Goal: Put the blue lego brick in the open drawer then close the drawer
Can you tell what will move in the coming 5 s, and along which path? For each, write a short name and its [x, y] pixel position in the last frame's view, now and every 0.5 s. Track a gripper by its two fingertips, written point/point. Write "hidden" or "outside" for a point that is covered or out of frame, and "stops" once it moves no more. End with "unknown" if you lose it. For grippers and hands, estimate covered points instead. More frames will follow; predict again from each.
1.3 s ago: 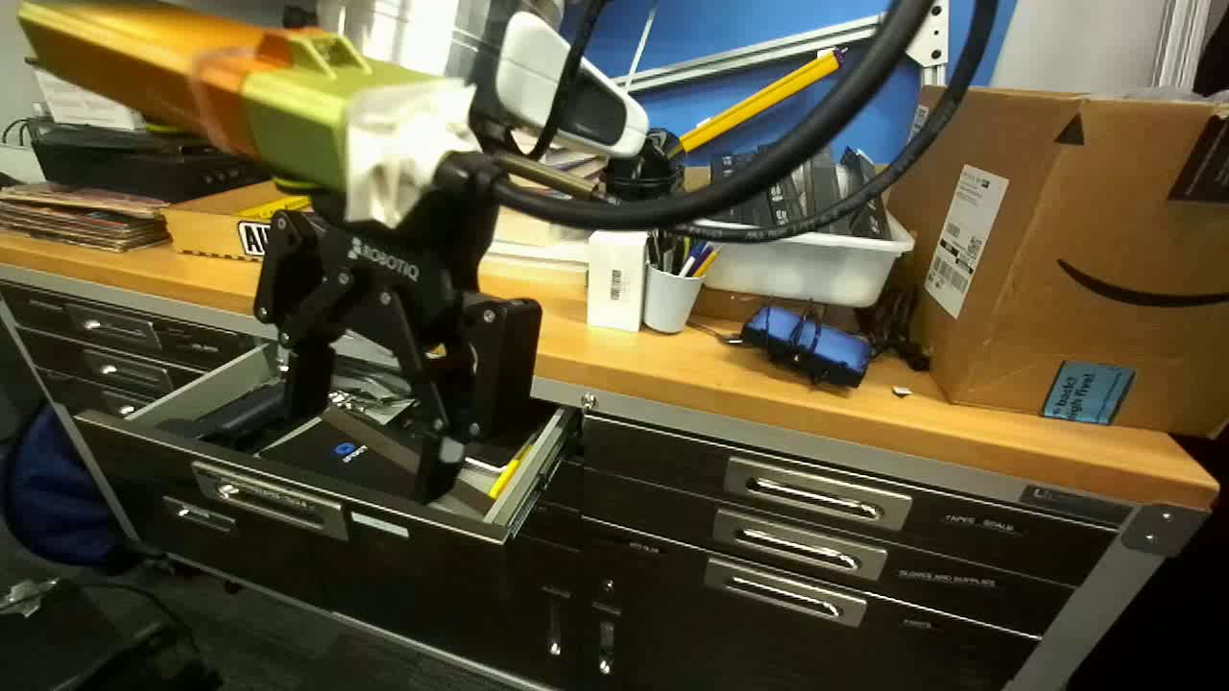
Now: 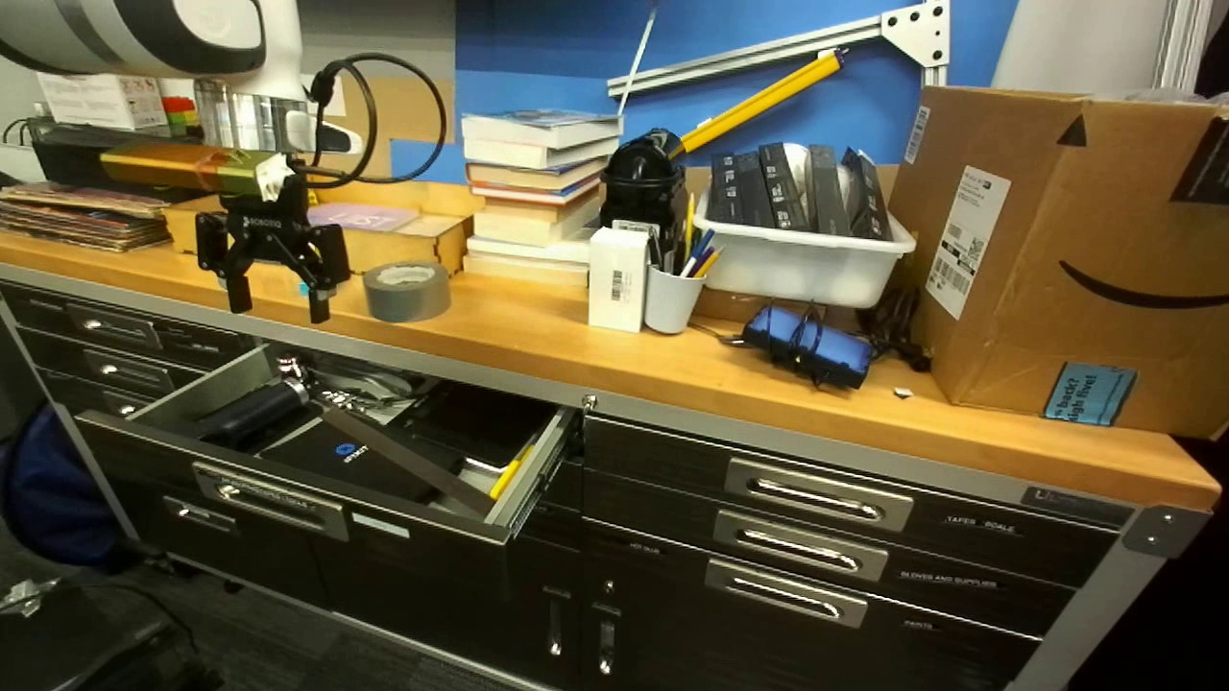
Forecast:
blue lego brick: [321, 280] [321, 280] [321, 280] [315, 275] [322, 274] [327, 292] [309, 360] [336, 459] [336, 459] hidden hidden
gripper: [321, 320]/[248, 312] [321, 305]/[256, 298] [316, 295]/[255, 290] [345, 280]/[290, 279] [349, 278]/[312, 278] [346, 293]/[325, 294] [323, 367]/[300, 364] [369, 448]/[329, 432] [359, 478]/[294, 447] [329, 566]/[261, 523] [346, 599]/[278, 561]

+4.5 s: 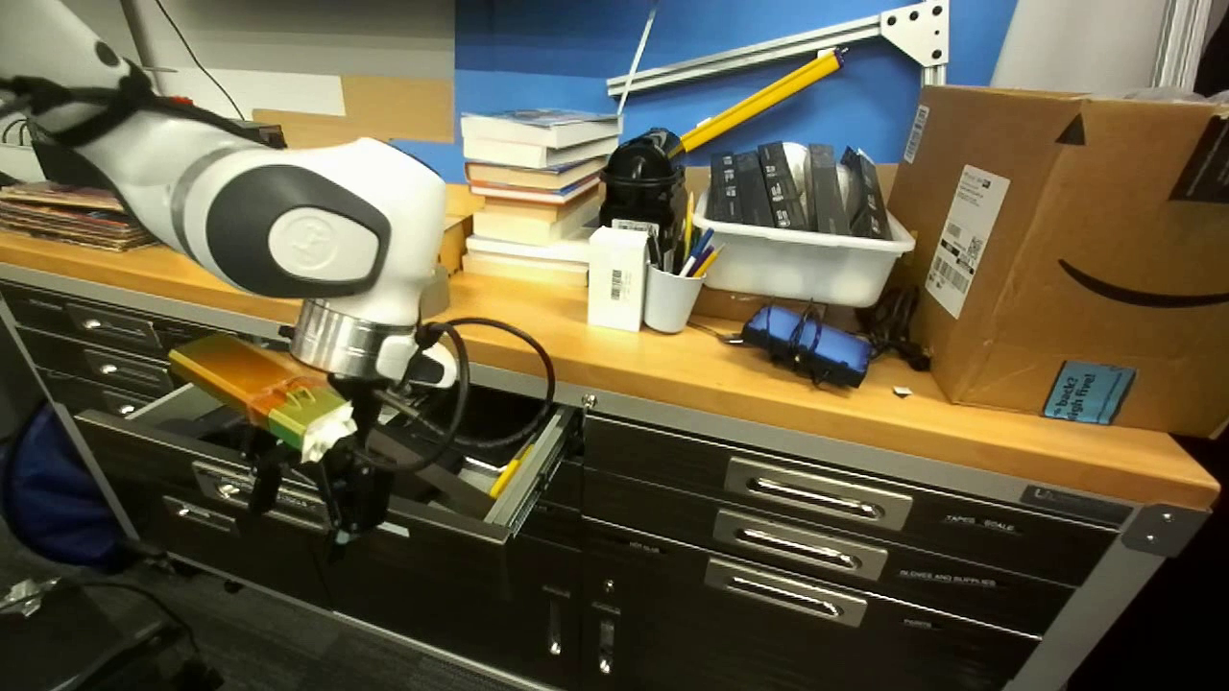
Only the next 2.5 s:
black drawer with metal handle: [338, 459] [340, 458] [369, 443] [397, 424] [407, 417] [407, 417]
gripper: [330, 560]/[262, 516] [342, 602]/[273, 563] [405, 550]/[353, 519] [468, 492]/[428, 472] [491, 471]/[462, 450] [469, 451]/[429, 433]

